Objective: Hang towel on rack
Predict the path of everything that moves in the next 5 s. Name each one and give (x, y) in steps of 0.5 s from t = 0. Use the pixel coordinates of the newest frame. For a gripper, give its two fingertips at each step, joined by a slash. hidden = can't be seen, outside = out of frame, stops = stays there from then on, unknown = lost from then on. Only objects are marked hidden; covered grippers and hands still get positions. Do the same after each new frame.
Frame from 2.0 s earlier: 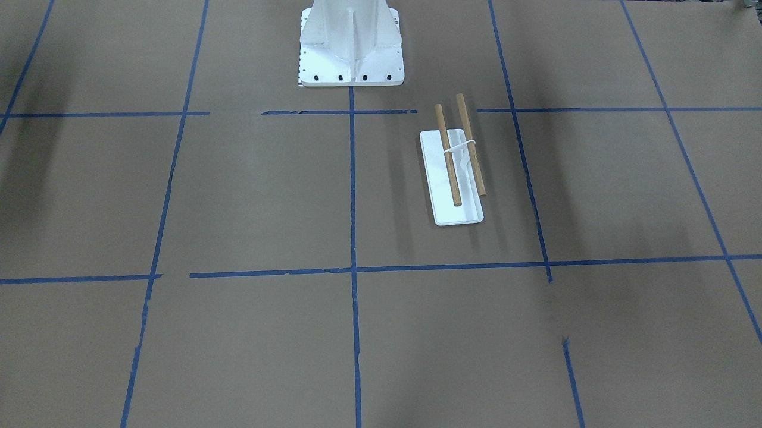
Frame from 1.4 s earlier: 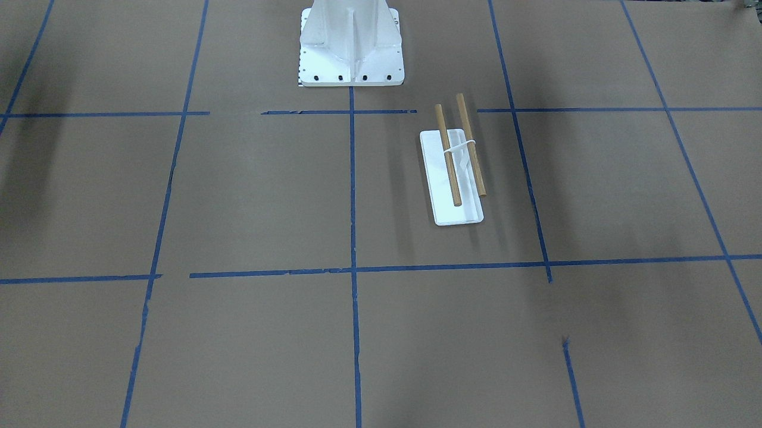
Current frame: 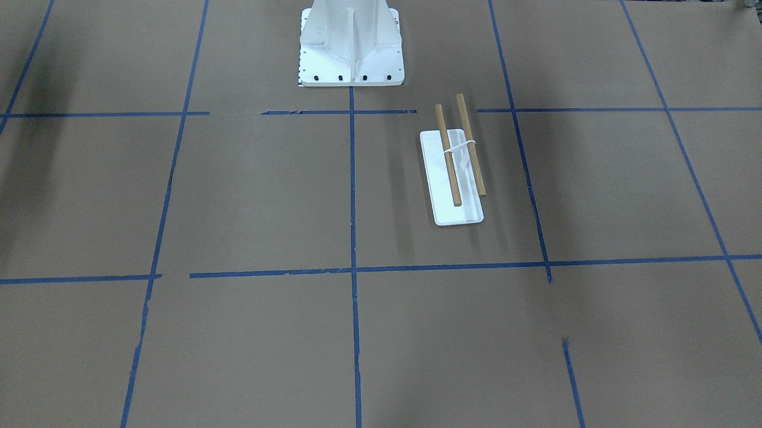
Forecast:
purple towel: hidden hidden hidden hidden hidden hidden (10, 170) (55, 222) (193, 223) (287, 213) (324, 188)
robot's left gripper: outside outside outside outside outside outside outside outside/(754, 161) (728, 203)/(675, 177) (567, 192)/(533, 180) (432, 181)/(406, 184)
robot's right gripper: outside outside outside outside outside outside outside (4, 178)/(3, 178) (160, 186)/(160, 186) (282, 163)/(281, 164) (317, 133)/(317, 134)

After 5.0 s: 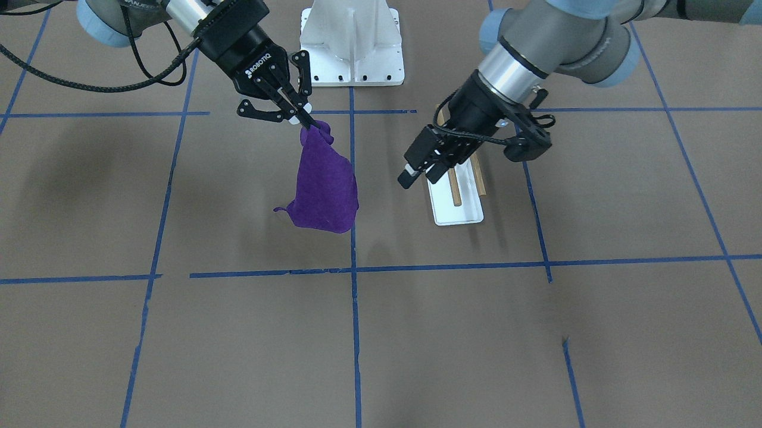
purple towel: (324, 188) (329, 183) (335, 182) (341, 184) (356, 196) (401, 186) (437, 177) (451, 172) (464, 167) (467, 165) (456, 167)
robot's left gripper: (432, 181)/(406, 184) (375, 169)/(347, 177) (358, 162)/(330, 170) (343, 168)/(341, 168) (357, 159)/(356, 159) (396, 154)/(395, 153) (462, 138)/(461, 138) (502, 147)/(502, 146) (519, 163)/(518, 162) (534, 170)/(523, 165) (604, 174)/(564, 155)
robot's right gripper: (317, 133)/(317, 134) (326, 123)/(325, 124) (328, 121)/(328, 121) (328, 121)/(327, 122) (316, 111)/(297, 126) (262, 100)/(215, 131) (178, 136)/(124, 159) (67, 148)/(7, 170) (7, 143)/outside outside outside

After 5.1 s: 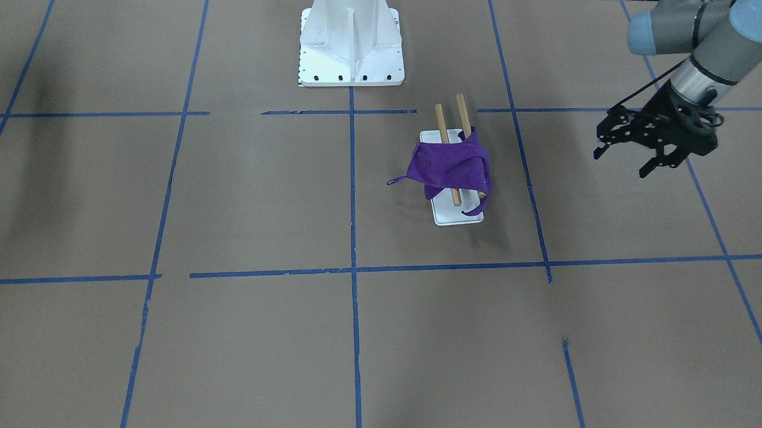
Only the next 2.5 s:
robot's left gripper: (635, 175)/(593, 158) (755, 176)/(705, 168) outside outside outside outside

